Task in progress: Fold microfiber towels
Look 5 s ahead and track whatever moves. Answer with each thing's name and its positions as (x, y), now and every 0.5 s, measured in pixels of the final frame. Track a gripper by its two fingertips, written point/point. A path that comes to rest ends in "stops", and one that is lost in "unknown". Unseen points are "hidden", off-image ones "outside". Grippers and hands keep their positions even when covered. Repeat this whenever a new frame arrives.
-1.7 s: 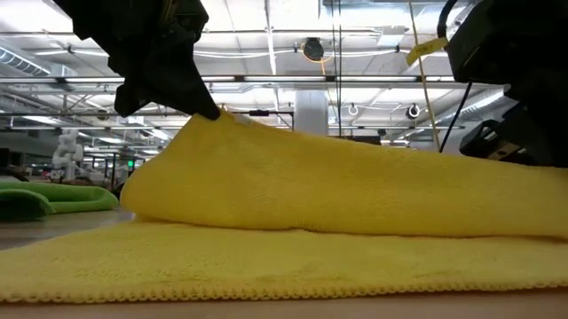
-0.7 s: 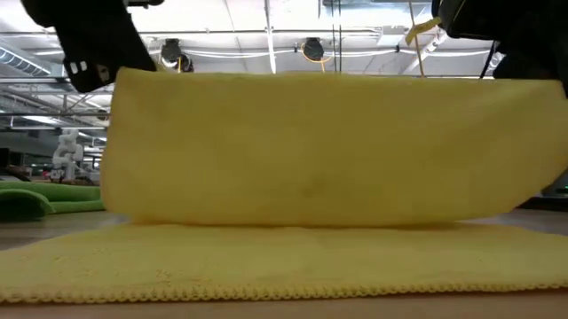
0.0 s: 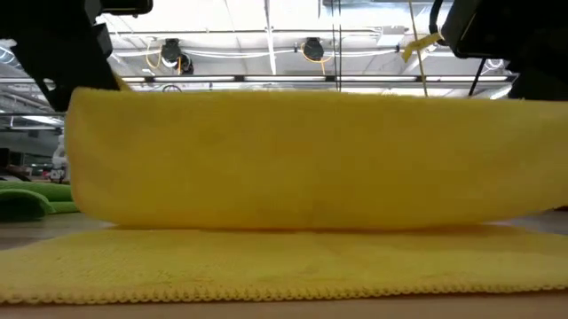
yellow microfiber towel: (309, 197) (303, 206) (297, 216) (291, 225) (290, 236) (288, 250) (290, 250) (293, 250) stops
robot's left gripper: (113, 99)/(113, 99) (79, 105)/(78, 103) (67, 146)/(66, 144) (64, 171)/(59, 167) (46, 167)/(27, 152) outside (45, 140)/(43, 139) outside (83, 194)/(73, 182) (135, 85)/(130, 70) (208, 179)/(207, 176)
robot's right gripper: outside outside outside outside outside outside outside outside outside (474, 124)/(474, 124) (407, 149)/(407, 150)

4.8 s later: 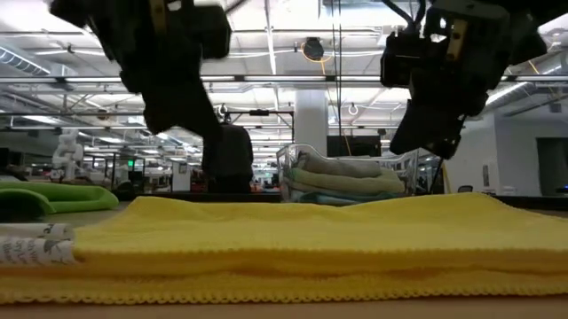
yellow microfiber towel: (297, 250) (297, 250) (297, 250) (293, 253) (293, 251) (289, 246) (285, 241) (280, 235) (259, 222) (248, 216) (248, 212)
robot's left gripper: (220, 133)/(220, 129) (203, 214)/(203, 213) (222, 150)/(224, 146) (173, 183)/(175, 174) (159, 198)/(155, 186) (160, 217)/(154, 205) (156, 223)/(146, 213) (164, 184)/(163, 183) (176, 138)/(176, 137) (190, 123)/(188, 122) (199, 121)/(198, 120)
robot's right gripper: (397, 146)/(397, 146) (440, 194)/(440, 194) (436, 156)/(435, 156) (454, 226)/(454, 226) (439, 164)/(439, 164) (388, 92)/(388, 93) (330, 75)/(330, 76) (271, 76)/(271, 77) (224, 101)/(222, 136) (213, 98)/(210, 133) (218, 107)/(213, 136)

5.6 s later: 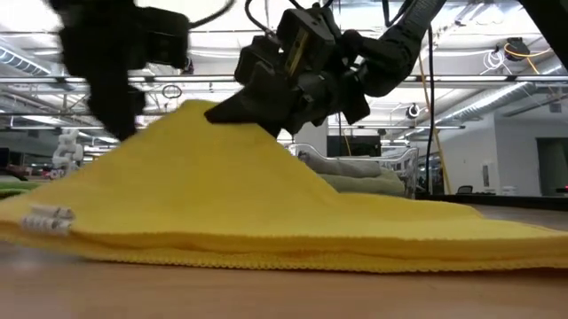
yellow microfiber towel: (247, 207) (245, 203) (246, 202) (247, 199) (250, 205) (253, 220) (253, 220) (251, 220) (243, 221) (229, 224) (221, 225)
robot's left gripper: (139, 153)/(134, 128) (141, 186)/(136, 152) (120, 190)/(114, 156) (84, 183)/(81, 165) (93, 187)/(93, 186) (74, 209)/(74, 208) (71, 211)/(71, 210) (66, 212)/(66, 211) (58, 214)/(58, 213) outside outside
robot's right gripper: (214, 116)/(214, 117) (213, 107)/(213, 107) (212, 112)/(212, 112) (216, 120)/(216, 121) (220, 120)/(220, 124) (213, 102)/(219, 130) (174, 143)/(184, 167) (180, 180)/(186, 194) (170, 204)/(181, 214) (168, 187)/(181, 201) (141, 197)/(158, 208)

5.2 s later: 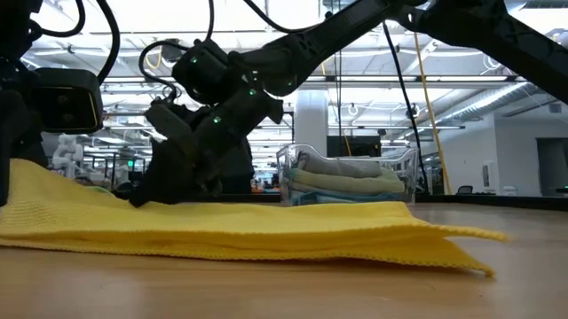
yellow microfiber towel: (217, 226) (203, 217) (218, 188) (255, 176) (275, 180) (285, 184) (296, 186) (301, 188) (309, 191) (319, 197) (329, 205)
robot's left gripper: outside outside (12, 100)/(12, 99) (156, 92)/(156, 92) (196, 102)/(196, 102) (194, 125)/(194, 124) (214, 134)/(214, 133) (197, 147)/(197, 147) (197, 162)/(196, 160) (177, 166)/(177, 165) (181, 157)/(180, 156)
robot's right gripper: (141, 209)/(154, 217) (157, 195)/(157, 195) (230, 77)/(230, 77) (293, 62)/(293, 62) (308, 107)/(308, 107) (334, 107)/(334, 107) (335, 113)/(335, 113) (370, 116)/(370, 116) (403, 145)/(403, 145) (406, 145)/(406, 146) (434, 158)/(434, 158)

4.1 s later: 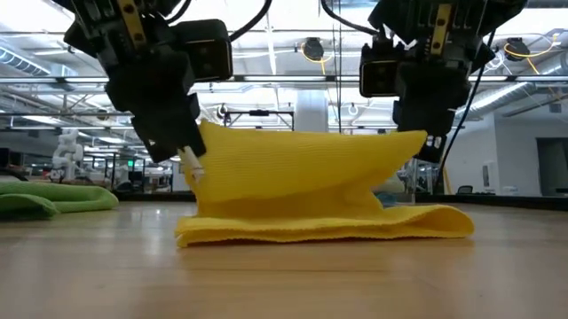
yellow microfiber towel: (311, 191) (321, 199) (331, 207) (336, 209) (322, 196) (307, 193) (296, 193) (302, 206) (302, 206) (302, 206) (311, 206)
robot's left gripper: (190, 159)/(189, 157) (178, 160)/(178, 159) (186, 156)/(185, 154) (232, 129)/(233, 118) (229, 160)/(236, 109) (215, 215)/(232, 188) (201, 142)/(202, 140) (173, 159)/(177, 156) (178, 203)/(200, 187) (188, 205)/(219, 177) (227, 218)/(249, 194)
robot's right gripper: (408, 142)/(408, 142) (412, 149)/(412, 149) (434, 160)/(434, 161) (402, 142)/(403, 143) (340, 114)/(340, 114) (319, 112)/(319, 113) (306, 110)/(306, 110) (310, 131)/(310, 132) stops

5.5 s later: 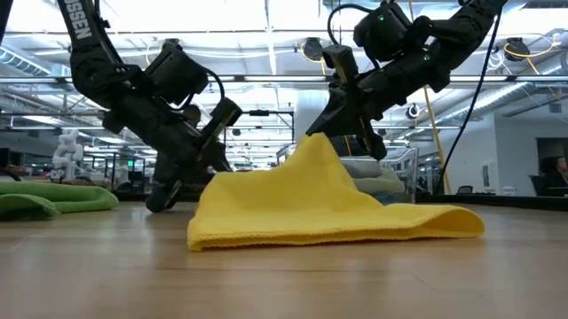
yellow microfiber towel: (311, 206) (273, 183) (252, 167) (256, 185) (263, 198) (267, 197) (267, 194) (269, 197) (270, 203) (270, 211) (270, 211)
robot's left gripper: (245, 195)/(246, 193) (247, 112)/(248, 112) (211, 87)/(211, 86) (209, 138)/(209, 137) (214, 176)/(214, 174) (202, 182)/(203, 163) (184, 122)/(180, 89) (219, 174)/(223, 150) (189, 120)/(181, 78) (219, 153)/(220, 130) (224, 170)/(229, 154)
robot's right gripper: (310, 134)/(310, 134) (310, 104)/(310, 104) (328, 93)/(328, 93) (337, 134)/(337, 134) (353, 162)/(353, 162) (371, 139)/(366, 155) (425, 89)/(409, 133) (317, 67)/(315, 87) (323, 138)/(323, 143) (345, 134)/(345, 134) (319, 155)/(319, 155)

